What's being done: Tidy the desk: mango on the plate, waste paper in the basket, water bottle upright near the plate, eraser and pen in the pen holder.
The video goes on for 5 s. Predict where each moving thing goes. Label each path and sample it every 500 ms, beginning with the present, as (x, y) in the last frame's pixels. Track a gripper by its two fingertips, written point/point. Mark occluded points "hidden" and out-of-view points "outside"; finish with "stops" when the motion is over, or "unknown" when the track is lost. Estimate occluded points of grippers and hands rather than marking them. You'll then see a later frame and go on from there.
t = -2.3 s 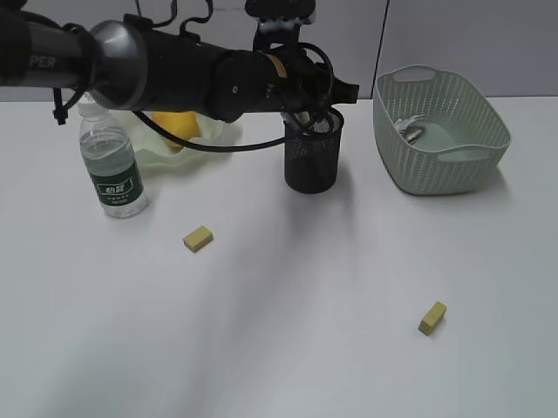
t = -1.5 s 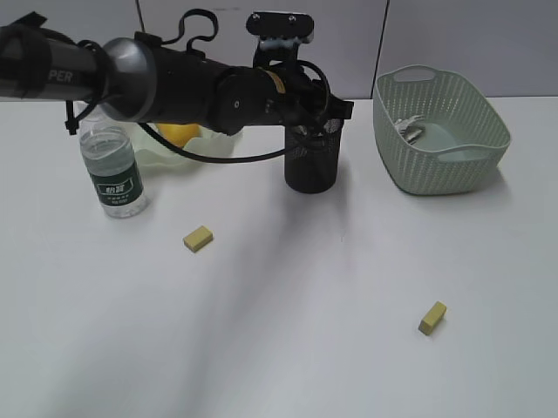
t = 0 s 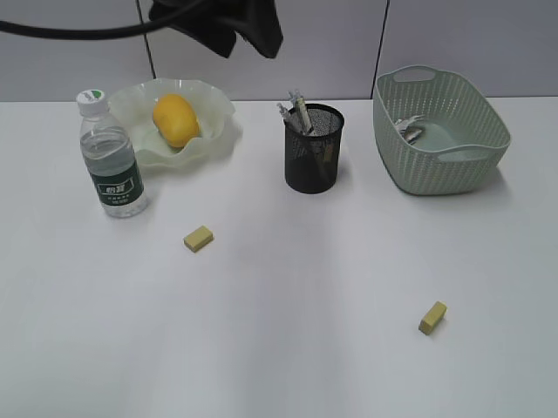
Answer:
robot's left gripper: (227, 41)/(267, 41) outside outside outside outside outside stops

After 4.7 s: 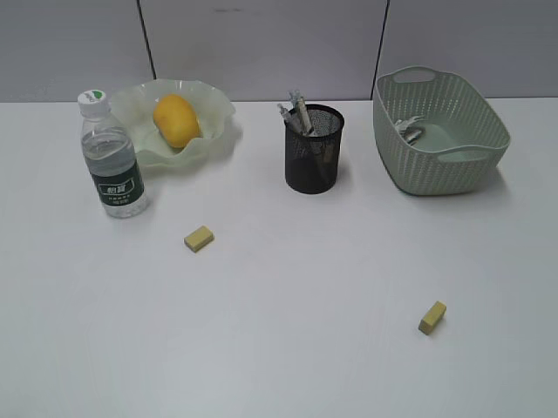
yellow eraser: (432, 318) (432, 318) (432, 318) (432, 318) (432, 318) (432, 318) (432, 318) (432, 318) (436, 298) (429, 255) (384, 120)
robot's right gripper: outside outside (492, 233)/(552, 255) (421, 285)/(470, 307) (411, 302)/(455, 323) (413, 296)/(450, 314) (414, 296)/(450, 313) (415, 313)/(451, 330) (427, 319)/(439, 324) (421, 251)/(431, 251) (374, 86)/(384, 87)

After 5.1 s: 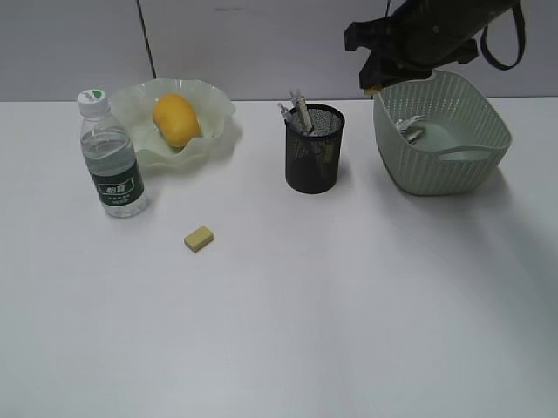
yellow eraser: (373, 88) (347, 87) (323, 103) (323, 116) (323, 128) stops
robot's right gripper: (365, 81)/(374, 82) (339, 78)/(348, 79) (318, 98)/(326, 98) (313, 96)/(331, 97) (306, 94)/(342, 95) (374, 51)/(412, 50) (442, 31)/(479, 31) (529, 9)/outside outside outside outside

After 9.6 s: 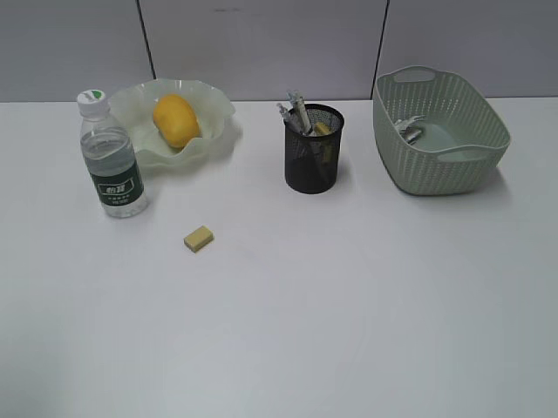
yellow eraser: (198, 239) (198, 239) (198, 239) (198, 239) (198, 239) (198, 239) (195, 239) (201, 217) (236, 153) (299, 93) (314, 95)
robot's left gripper: outside outside (121, 173)/(148, 197) (178, 214)/(203, 233) (192, 220)/(216, 238) (190, 227)/(211, 242) (192, 232)/(202, 239) (197, 225)/(207, 233) (251, 115)/(263, 120) (306, 66)/(320, 68) (323, 90)/(335, 93)

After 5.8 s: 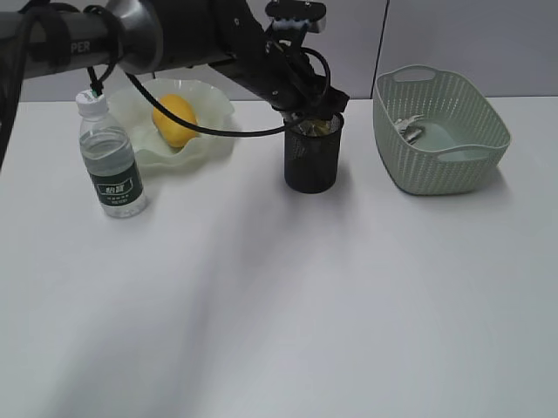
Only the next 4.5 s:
robot's left gripper: (318, 109)/(330, 112) (317, 118)/(329, 121) (310, 111)/(339, 119) (318, 74)/(346, 81) (281, 30)/(312, 36) outside outside outside outside outside

